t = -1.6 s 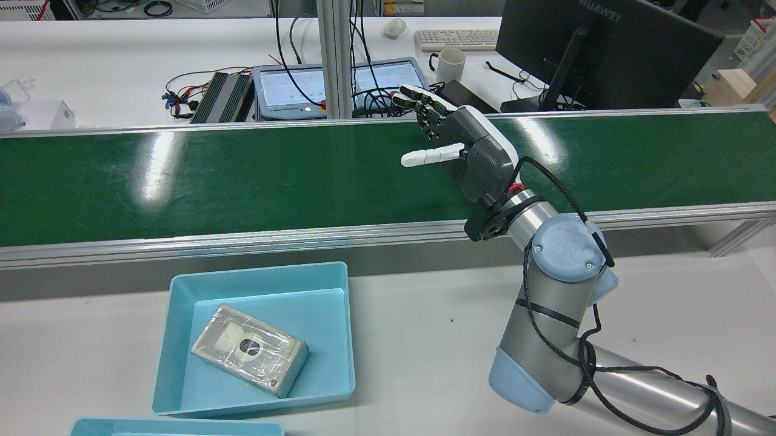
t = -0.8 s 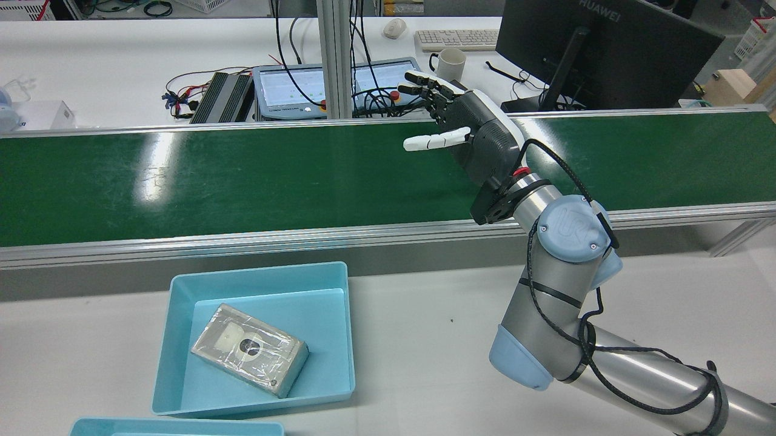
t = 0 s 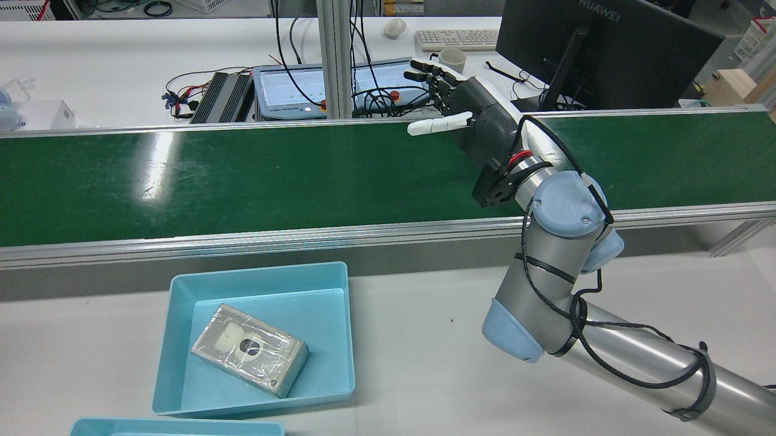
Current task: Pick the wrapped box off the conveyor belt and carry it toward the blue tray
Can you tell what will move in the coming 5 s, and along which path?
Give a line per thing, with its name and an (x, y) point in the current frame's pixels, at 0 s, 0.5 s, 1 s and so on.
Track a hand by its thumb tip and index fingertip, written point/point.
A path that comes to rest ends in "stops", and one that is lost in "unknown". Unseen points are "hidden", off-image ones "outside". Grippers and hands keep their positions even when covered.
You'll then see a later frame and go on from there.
plastic-wrapped beige box: hidden hidden hidden hidden hidden (5, 166) (9, 162) (19, 157) (31, 154) (50, 152) (72, 150)
black and white robot hand: (409, 130)/(411, 63) (410, 129)/(411, 63) (411, 129)/(411, 64) (412, 129)/(410, 64) (409, 130)/(407, 66) (406, 132)/(404, 67) (404, 132)/(401, 68) (402, 135)/(398, 72) (399, 139)/(394, 74) (394, 145)/(389, 79) (386, 148)/(382, 83)

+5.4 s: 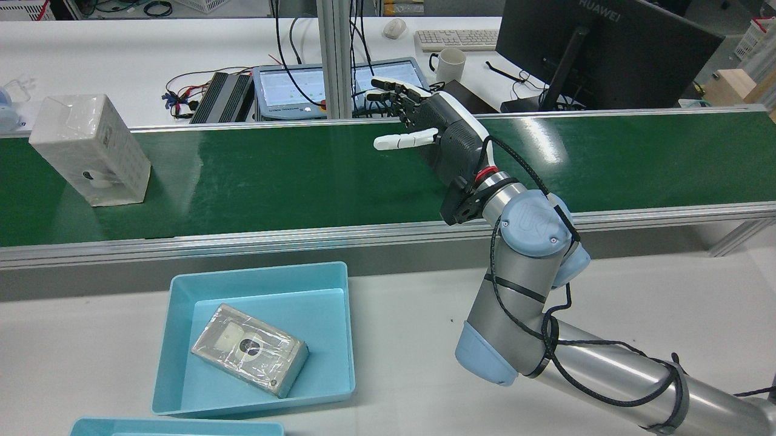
plastic-wrapped beige box: (91, 149) (122, 148) (143, 146) (172, 145) (190, 144) (219, 143) (238, 143) (267, 142) (280, 141) (300, 140) (320, 139)
black and white robot hand: (375, 144)/(372, 81) (359, 154)/(355, 86) (355, 149)/(355, 80) (361, 147)/(359, 77) (362, 146)/(360, 79) (359, 144)/(357, 78) (356, 146)/(353, 78) (350, 153)/(350, 85) (348, 158)/(349, 88) (346, 163)/(349, 92) (344, 165)/(347, 95)

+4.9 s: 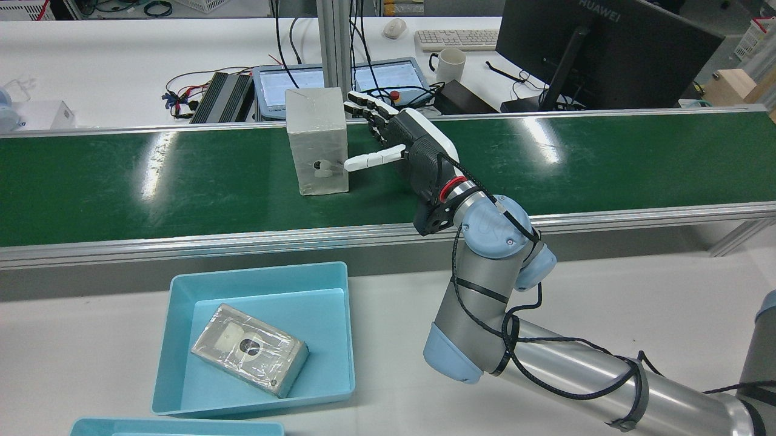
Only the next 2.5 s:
plastic-wrapped beige box: (318, 139) (328, 137) (338, 135) (337, 137) (304, 182) (285, 249)
black and white robot hand: (346, 166)/(348, 94) (341, 163)/(345, 95) (337, 160)/(342, 96) (328, 160)/(334, 100) (296, 193)/(299, 137) (279, 240)/(276, 197)

